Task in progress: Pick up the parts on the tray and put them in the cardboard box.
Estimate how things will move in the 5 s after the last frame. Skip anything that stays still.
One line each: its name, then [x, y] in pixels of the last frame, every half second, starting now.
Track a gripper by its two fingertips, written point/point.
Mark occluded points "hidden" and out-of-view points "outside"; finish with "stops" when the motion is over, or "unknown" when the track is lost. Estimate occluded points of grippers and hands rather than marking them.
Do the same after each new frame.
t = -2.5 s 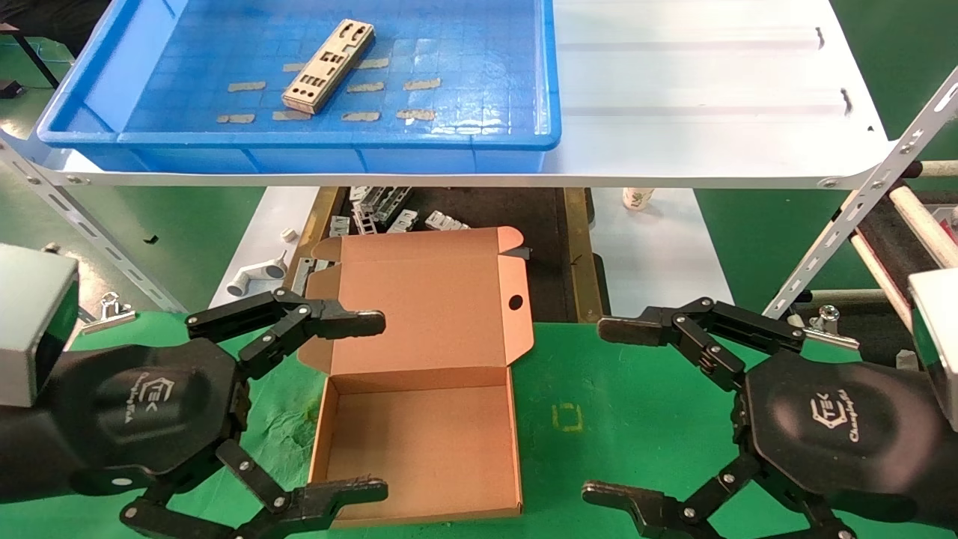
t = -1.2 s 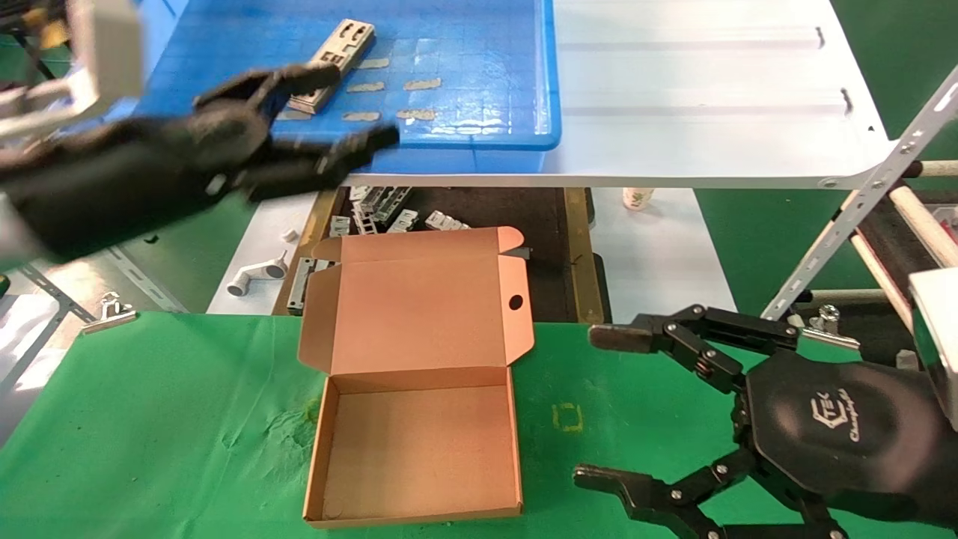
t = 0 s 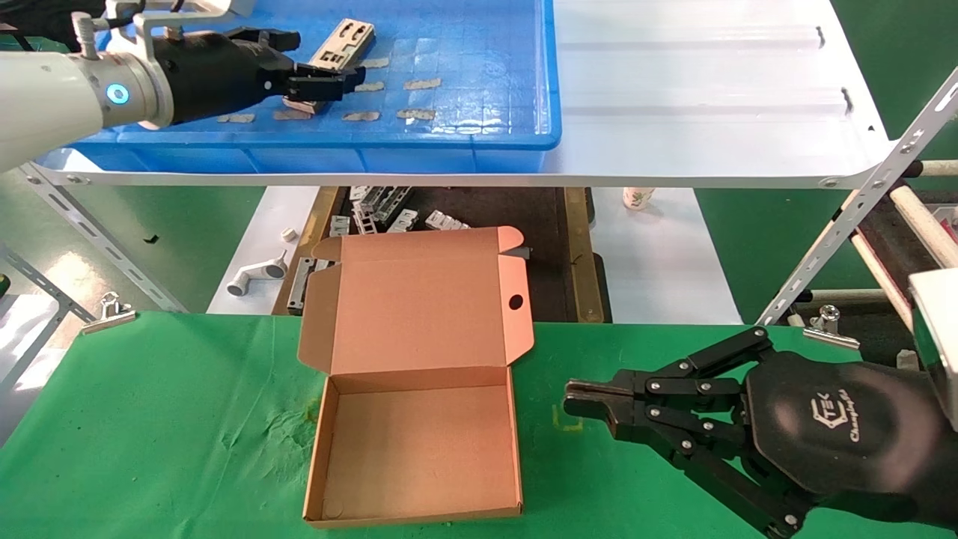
metal I/O shield plate: [328, 63] [328, 63] [328, 63] [330, 62] [328, 58] [328, 54] [329, 54] [329, 61] [328, 60] [326, 54] [351, 54]
left gripper: [299, 39]/[364, 75] [304, 45]/[367, 73] [313, 48]/[364, 70] [318, 52]/[351, 67] [316, 47]/[349, 62] [317, 42]/[349, 57] [317, 43]/[350, 57] [313, 42]/[355, 61] [319, 46]/[353, 61] [316, 40]/[349, 55] [341, 37]/[369, 63]

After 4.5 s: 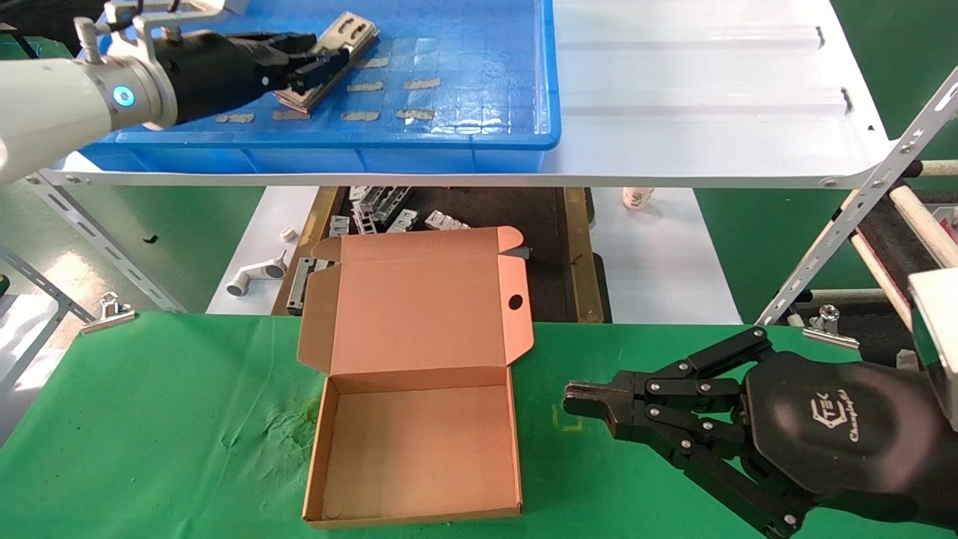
metal I/O shield plate: [326, 54] [351, 54] [376, 55] [401, 55] [402, 365] [424, 440] [429, 429] [428, 437] stops
metal I/O shield plate: [326, 61] [328, 71] [330, 81] [332, 91] stops
left gripper: [316, 40]/[349, 55] [341, 37]/[369, 63] [366, 33]/[389, 71] [391, 30]/[409, 79] [414, 338]/[412, 392] [439, 416]/[439, 460] [439, 396]/[444, 443] [435, 366]/[440, 433] [431, 340]/[441, 428] [423, 320]/[437, 426] [408, 313]/[421, 438]
right gripper: [566, 391]/[564, 404] [566, 391]/[564, 404] [566, 391]/[564, 404] [566, 391]/[564, 404] [566, 391]/[564, 404] [566, 391]/[564, 404] [566, 391]/[564, 404] [566, 390]/[564, 405] [567, 384]/[562, 411] [571, 368]/[562, 430] [583, 343]/[569, 465]

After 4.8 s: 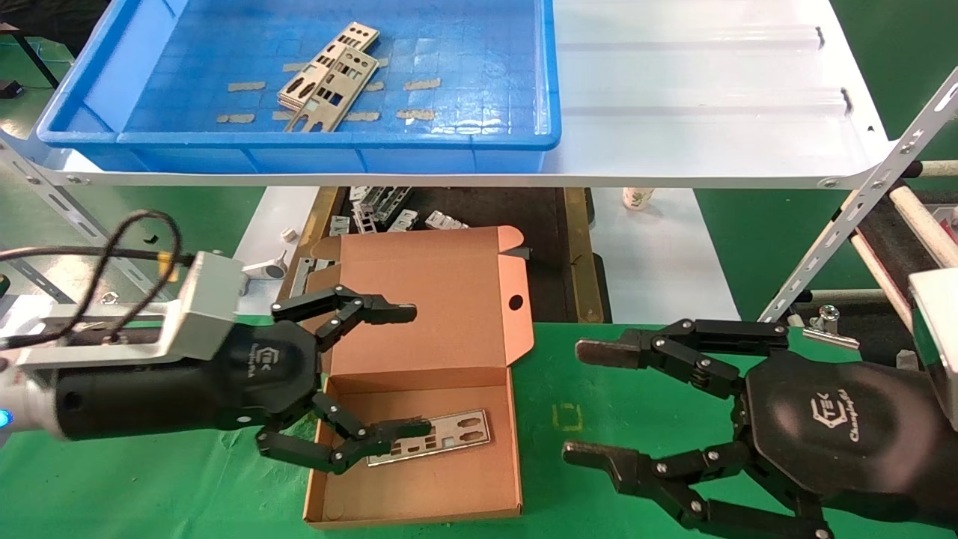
left gripper: [416, 313]/[431, 427] [397, 313]/[406, 455] [392, 317]/[399, 468] [388, 320]/[392, 481] [385, 323]/[386, 491] stops
right gripper: [576, 350]/[563, 452] [594, 332]/[578, 484] [596, 331]/[580, 486] stops

